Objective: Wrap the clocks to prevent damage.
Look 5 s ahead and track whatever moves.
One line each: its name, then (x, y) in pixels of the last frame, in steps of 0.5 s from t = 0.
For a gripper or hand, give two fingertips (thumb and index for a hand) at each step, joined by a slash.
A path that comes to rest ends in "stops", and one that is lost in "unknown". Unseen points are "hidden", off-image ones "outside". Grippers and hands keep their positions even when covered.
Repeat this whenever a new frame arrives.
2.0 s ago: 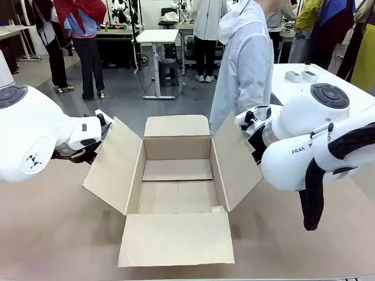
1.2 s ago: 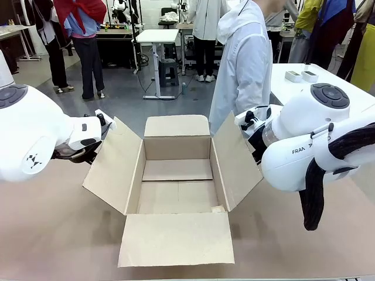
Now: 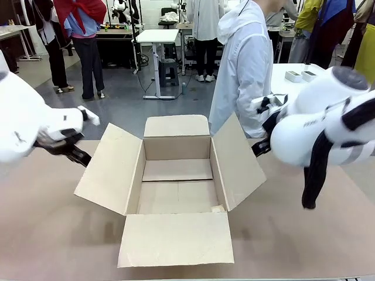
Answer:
small white clock: (294, 77) hidden hidden (294, 77) (298, 76) (306, 76) (316, 77) (331, 86) (335, 95) stops
hand on the right: outside outside outside outside outside outside (308, 78)/(323, 73) (322, 87)/(337, 83) (327, 94)/(341, 89) (322, 87)/(337, 85) (310, 74)/(321, 71)
robot's left gripper: (95, 171)/(77, 160) (66, 113)/(47, 100) (86, 92)/(68, 78) (83, 92)/(65, 78) (67, 90)/(70, 75) (16, 94)/(31, 86) (5, 108)/(19, 101) (3, 109)/(16, 102) (7, 110)/(17, 104) (11, 108)/(13, 107) (9, 108)/(12, 107)
robot's right gripper: (271, 148)/(250, 158) (294, 109)/(271, 121) (284, 81)/(261, 96) (288, 87)/(265, 102) (290, 77)/(276, 85) (324, 90)/(317, 92) (345, 92)/(341, 92) (347, 92)/(343, 93) (345, 94)/(342, 95) (342, 97)/(340, 97) (341, 100)/(341, 100)

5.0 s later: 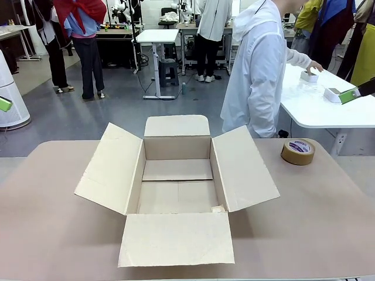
small white clock: (309, 77) (309, 77) (309, 77) hidden hidden (322, 94) (322, 94) (322, 94) (322, 94) hidden hidden
hand on the left: outside (272, 146)/(268, 153) (273, 146)/(268, 153) (273, 147)/(269, 154) outside outside outside (297, 123)/(297, 129) (306, 111)/(307, 117) outside outside
hand on the right: (310, 74)/(321, 71) (306, 77)/(318, 74) (306, 78)/(318, 74) (309, 76)/(320, 74) outside (315, 96)/(329, 90) (305, 89)/(315, 86) (291, 80)/(298, 77) outside outside outside
robot's left gripper: (9, 108)/(12, 107) (8, 106)/(8, 106) (10, 107)/(10, 107) (56, 94)/(56, 93) (109, 125)/(109, 125) (105, 135)/(105, 135) (108, 139)/(108, 139) (109, 140)/(109, 140) (110, 150)/(110, 150) (100, 161)/(100, 161) (108, 181)/(108, 181)
robot's right gripper: (341, 100)/(341, 100) (345, 102)/(345, 102) (343, 102)/(343, 102) (287, 88)/(287, 88) (255, 121)/(255, 121) (239, 134)/(239, 134) (237, 136)/(237, 136) (239, 138)/(239, 138) (244, 154)/(244, 154) (247, 165)/(247, 165) (248, 175)/(248, 175)

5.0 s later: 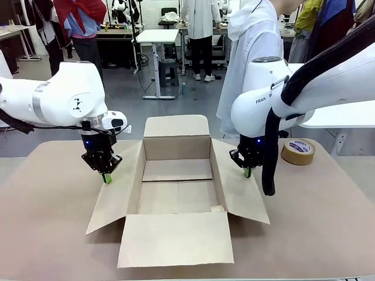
hand on the left: outside outside outside (359, 105)/(362, 109) (367, 105)/(369, 109) (374, 104)/(374, 109) (374, 102)/(374, 107) outside outside (345, 108)/(349, 112) (346, 104)/(350, 109)

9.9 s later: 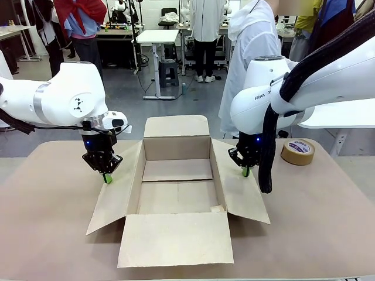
clear bubble wrap: hidden hidden hidden hidden hidden hidden hidden hidden (214, 100) (205, 96) (194, 107)
hand on the left: outside outside outside outside outside outside outside outside (204, 90)/(199, 101) (196, 86)/(188, 97) (184, 97)/(174, 108)
hand on the right: outside outside outside outside outside outside outside outside (222, 86)/(226, 94) (217, 84)/(221, 92) (208, 95)/(214, 104)

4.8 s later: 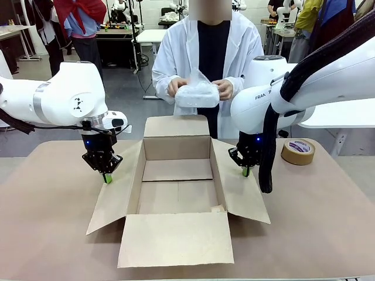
clear bubble wrap: (197, 93) (189, 128) (182, 164) (179, 178) stops
hand on the left: (187, 83)/(178, 94) (179, 117)/(168, 130) (171, 151)/(158, 166) outside outside outside outside outside outside outside outside
hand on the right: (212, 83)/(217, 90) (202, 115)/(209, 125) (193, 146)/(202, 160) outside outside outside outside outside outside outside outside
robot's left gripper: (109, 182)/(109, 182) (109, 182)/(109, 182) (109, 182)/(109, 182) (109, 182)/(109, 182) (109, 182)/(109, 182) (108, 179)/(108, 179) (86, 146)/(86, 146) (78, 135)/(78, 135) (66, 138)/(66, 137) (38, 128)/(38, 128) (38, 128)/(38, 128)
robot's right gripper: (246, 174)/(246, 174) (246, 174)/(246, 174) (246, 174)/(246, 174) (246, 174)/(246, 174) (246, 174)/(246, 174) (246, 171)/(246, 171) (277, 145)/(277, 145) (300, 136)/(300, 136) (307, 139)/(307, 139) (329, 138)/(329, 138) (325, 138)/(325, 138)

